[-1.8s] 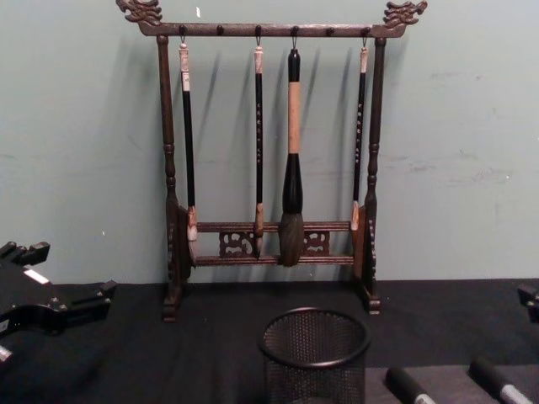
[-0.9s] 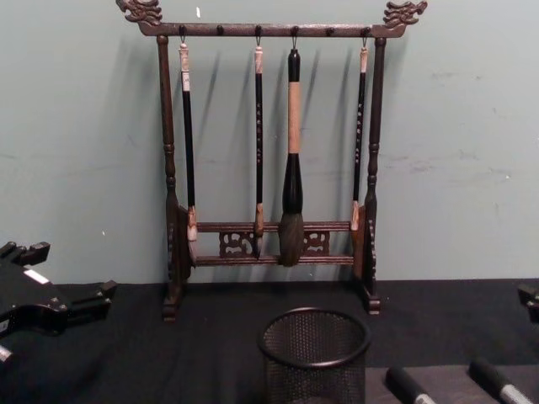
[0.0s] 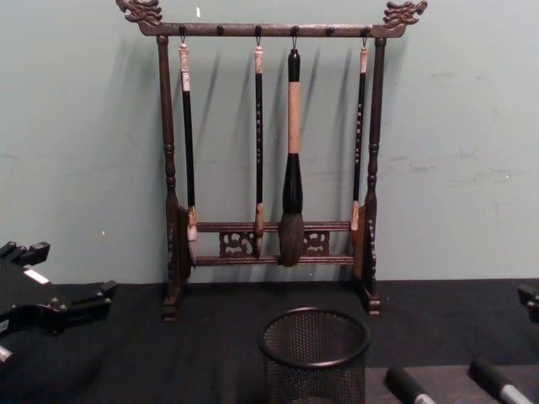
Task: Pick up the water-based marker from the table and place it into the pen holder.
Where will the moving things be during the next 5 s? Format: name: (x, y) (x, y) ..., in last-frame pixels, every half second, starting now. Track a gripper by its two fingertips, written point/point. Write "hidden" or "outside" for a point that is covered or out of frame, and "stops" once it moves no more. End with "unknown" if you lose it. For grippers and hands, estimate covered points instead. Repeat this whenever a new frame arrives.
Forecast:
black and silver marker: (520, 402) (520, 402) (520, 402) (520, 402) (520, 402) (520, 402) (520, 402) (520, 402) (520, 402) (521, 391) (519, 336)
robot's right gripper: (527, 293)/outside (526, 293)/outside (520, 291)/outside (484, 321)/outside (473, 372)/(535, 352) (473, 388)/(535, 368) (472, 394)/(533, 374) (477, 390)/(526, 374) (496, 385)/(512, 380) (495, 373)/(510, 368) (490, 311)/(505, 305)

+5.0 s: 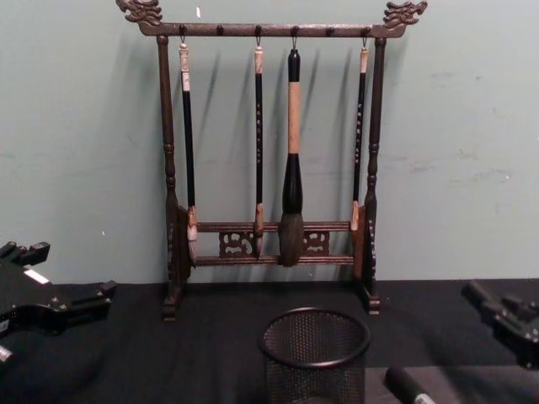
black and silver marker: (519, 336) (483, 293) (421, 253) (349, 244) (310, 254) (294, 270) (304, 309) (314, 348) (307, 349) stops
robot's right gripper: (490, 311)/(505, 305) (459, 260)/(473, 253) (389, 222)/(402, 214) (306, 213)/(318, 205) (264, 225)/(277, 217) (254, 235)/(266, 226) (248, 238)/(269, 223) (233, 249)/(285, 214) (258, 238)/(310, 205) (343, 222)/(400, 198) (394, 242)/(453, 218)

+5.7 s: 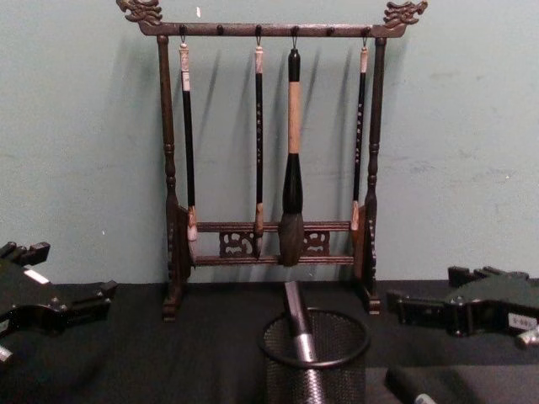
black and silver marker: (426, 402) (426, 402) (426, 402) (426, 402) (426, 402) (426, 402) (418, 402) (418, 402) (425, 356) (431, 308) (429, 270)
robot's right gripper: (394, 301)/(453, 276) (389, 347)/(447, 318) (383, 386)/(441, 357) (385, 399)/(442, 369) outside/(441, 381) outside/(438, 382) (406, 399)/(422, 390) (407, 398)/(421, 391) (413, 352)/(427, 345) (407, 275)/(423, 268) (399, 239)/(414, 233)

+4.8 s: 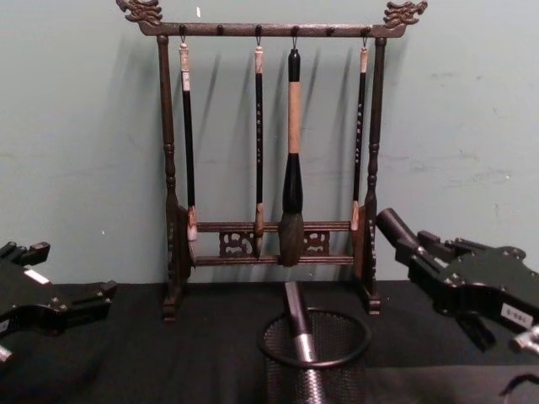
black and silver marker: (307, 349) (307, 349) (307, 349) (307, 349) (307, 349) (307, 349) (307, 349) (314, 346) (319, 344) stops
black and silver marker: (435, 279) (416, 260) (390, 247) (362, 242) (338, 242) (321, 247) (307, 253) (298, 308) (296, 347) stops
robot's right gripper: (404, 249)/(420, 243) (387, 229)/(402, 222) (361, 218)/(376, 211) (335, 210)/(350, 203) (310, 210)/(325, 203) (287, 216)/(302, 209) (276, 225)/(291, 218) (274, 228)/(289, 220) (256, 234)/(303, 211) (250, 239)/(310, 209) (265, 239)/(324, 211)

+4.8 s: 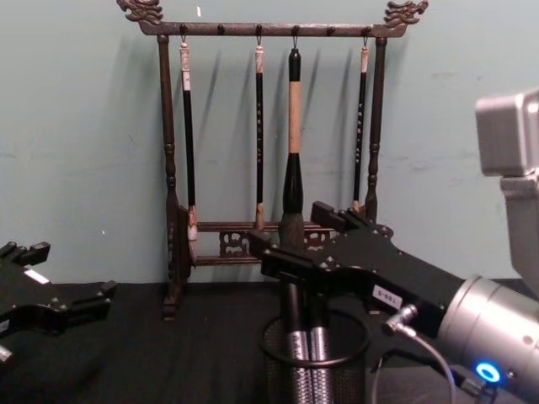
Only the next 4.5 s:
robot's right gripper: (256, 240)/(316, 211) (285, 244)/(344, 216) (343, 240)/(401, 215) (388, 248)/(448, 227) (404, 278)/(464, 259) (396, 310)/(456, 290) stops

